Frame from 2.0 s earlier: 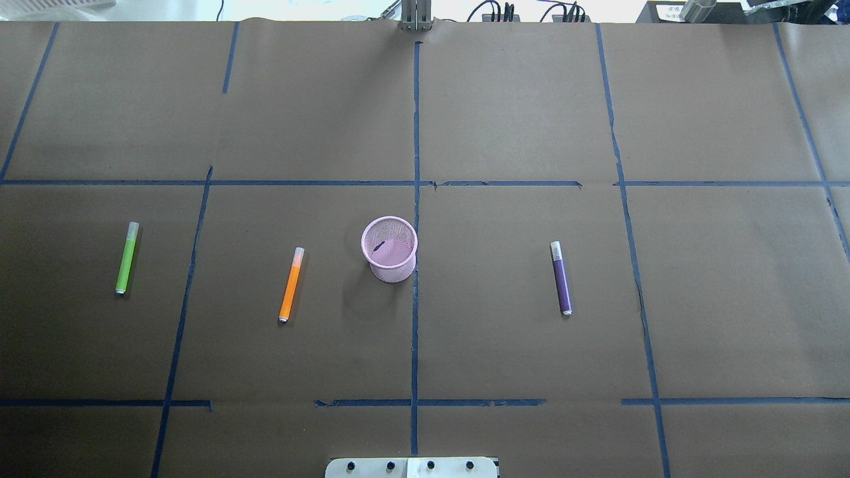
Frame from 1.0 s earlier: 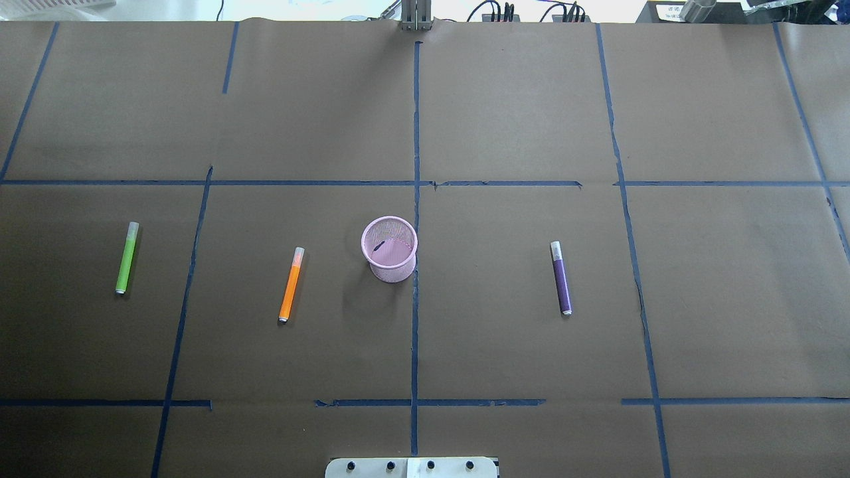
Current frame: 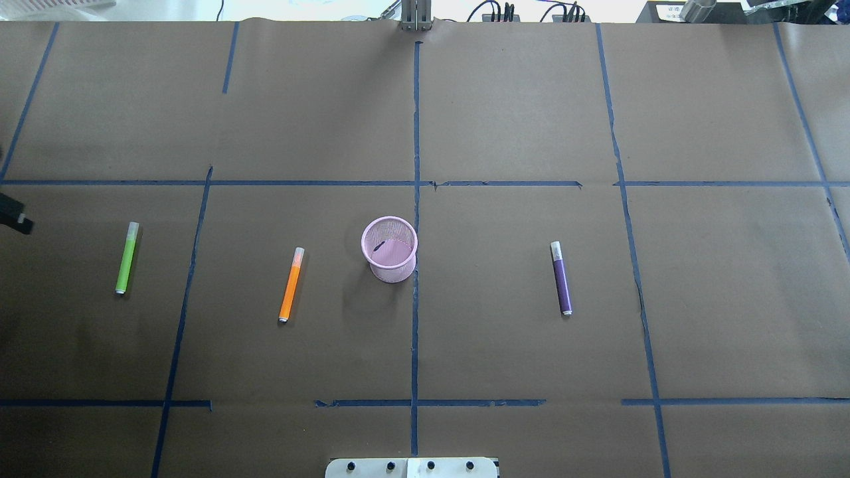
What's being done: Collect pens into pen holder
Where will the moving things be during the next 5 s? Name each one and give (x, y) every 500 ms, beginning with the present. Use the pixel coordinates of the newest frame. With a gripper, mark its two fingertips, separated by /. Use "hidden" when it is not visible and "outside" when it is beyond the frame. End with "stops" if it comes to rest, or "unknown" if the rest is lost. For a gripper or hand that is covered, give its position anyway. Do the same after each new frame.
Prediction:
green highlighter pen: (127, 258) (127, 258) (127, 258) (127, 258) (127, 258) (126, 258) (192, 239) (262, 220) (345, 217) (377, 219) (396, 221)
robot's left gripper: outside/(27, 229) (66, 243)/(114, 240) (99, 253)/(144, 252) (107, 259)/(147, 259) (110, 260)/(143, 259) (125, 261)/(133, 260) (141, 248)/(149, 249) (234, 217)/(242, 217) (342, 216)/(350, 218) (396, 209)/(405, 212) (394, 219)/(402, 222)

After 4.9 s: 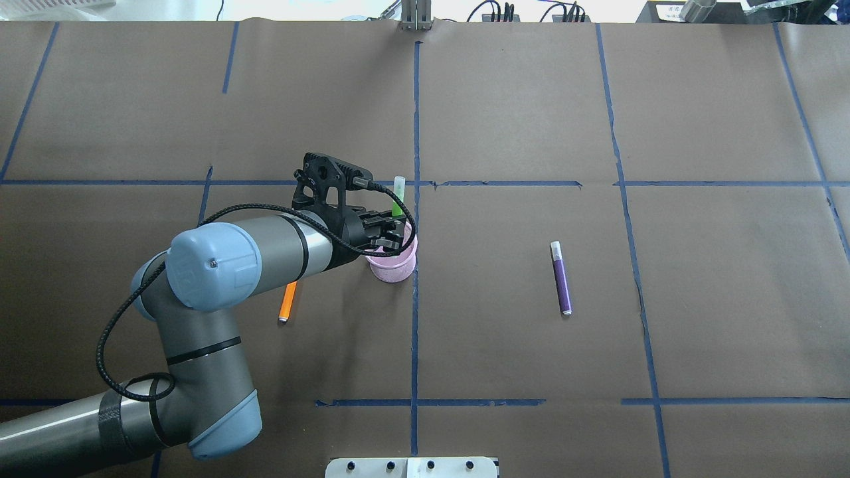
green highlighter pen: (396, 220) (395, 222) (385, 244) stops
robot's left gripper: (395, 217)/(403, 221) (393, 218)/(401, 222) (378, 211)/(410, 223) (357, 197)/(405, 214) (297, 178)/(350, 193) (259, 183)/(313, 195) stops

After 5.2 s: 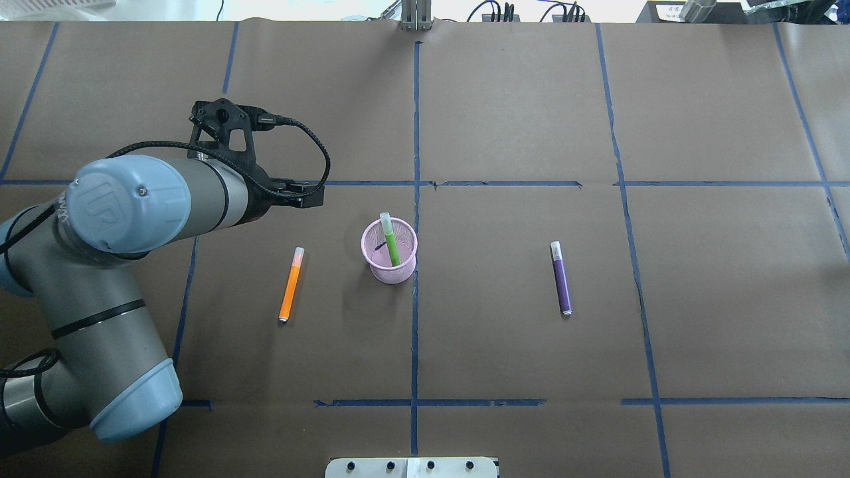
yellow highlighter pen: hidden hidden (817, 147) (693, 136) (534, 147) (443, 188) (414, 212) (397, 216) (389, 243) stops
robot's left gripper: (258, 183)/(314, 190) (259, 183)/(315, 190) (262, 187)/(317, 194) (263, 201)/(317, 206) (257, 217)/(310, 222) (258, 231)/(309, 236) (256, 233)/(307, 237) (255, 233)/(307, 237) (257, 235)/(309, 240) (262, 257)/(310, 262) (269, 268)/(313, 272)
robot's right gripper: outside outside (817, 151)/(826, 149) (685, 135)/(693, 133) (513, 147)/(522, 147) (431, 188)/(441, 188) (407, 207)/(417, 207) (393, 201)/(407, 202) (374, 210)/(427, 210) (384, 197)/(438, 199) (449, 173)/(504, 177)

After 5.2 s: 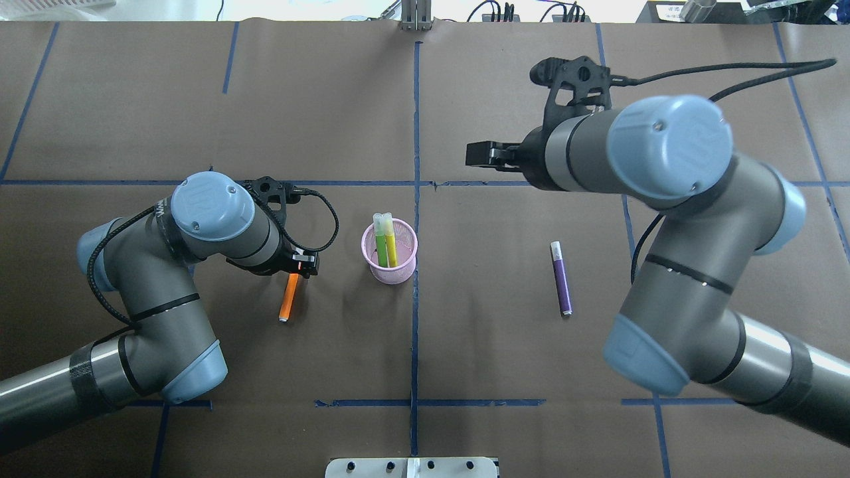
orange highlighter pen: (291, 284) (291, 283) (297, 274) (324, 244) (363, 216) (376, 212) (386, 212) (390, 226) (396, 243) stops
robot's left gripper: (273, 271)/(309, 274) (285, 273)/(299, 274) (294, 268)/(303, 269) (318, 228)/(327, 228) (373, 204)/(382, 205) (385, 197)/(394, 199) (382, 197)/(391, 199) (386, 208)/(397, 211) (376, 204)/(419, 216) (354, 177)/(404, 185) (315, 182)/(363, 188)
robot's right gripper: (476, 160)/(531, 166) (495, 149)/(551, 158) (499, 141)/(555, 150) (518, 135)/(575, 145) (527, 134)/(583, 144) (528, 133)/(585, 144) (530, 135)/(587, 145) (531, 136)/(588, 147) (538, 152)/(593, 162) (535, 183)/(587, 192) (544, 219)/(592, 225)

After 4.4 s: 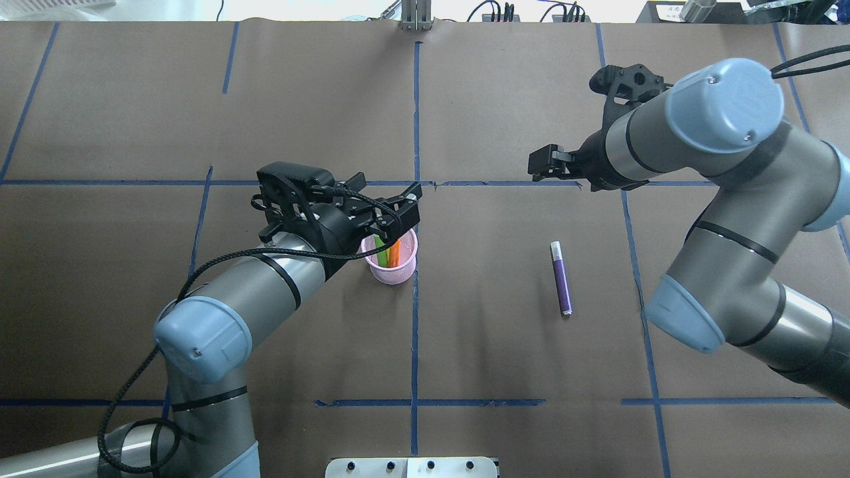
purple highlighter pen: (560, 278) (560, 278) (560, 278) (560, 278) (561, 278) (562, 277) (534, 263) (476, 240) (453, 237) (435, 236) (416, 235)
robot's left gripper: (363, 179)/(414, 188) (321, 179)/(369, 185) (300, 188)/(348, 195) (300, 189)/(347, 195) (300, 190)/(347, 196) (301, 190)/(348, 196) (295, 196)/(341, 203) (295, 197)/(342, 203) (280, 201)/(325, 204) (259, 208)/(303, 210) (257, 209)/(301, 211)
robot's right gripper: (536, 178)/(589, 187) (541, 212)/(590, 218) (546, 239)/(592, 242) (536, 261)/(578, 262) (546, 272)/(568, 272) (554, 273)/(563, 274) (530, 258)/(540, 257) (470, 237)/(481, 236) (427, 222)/(438, 221) (414, 233)/(426, 233) (410, 226)/(421, 225)

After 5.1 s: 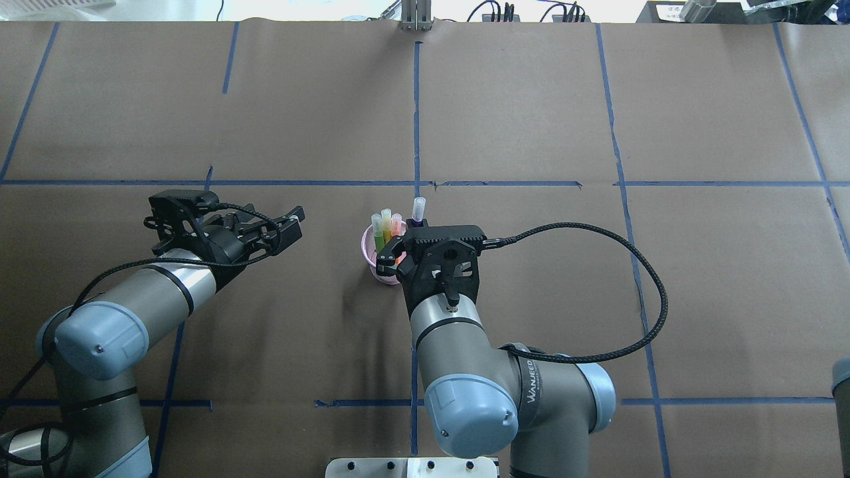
robot's left gripper: (257, 209)/(301, 211) (257, 210)/(302, 212) (257, 210)/(302, 212) (247, 212)/(291, 215) (187, 203)/(232, 205) (59, 149)/(110, 156) outside outside outside outside outside
robot's right gripper: (408, 225)/(419, 224) (395, 219)/(406, 218) (383, 217)/(410, 216) (364, 216)/(423, 215) (423, 183)/(479, 184) (561, 142)/(613, 139) (736, 128)/(785, 128) outside outside outside outside

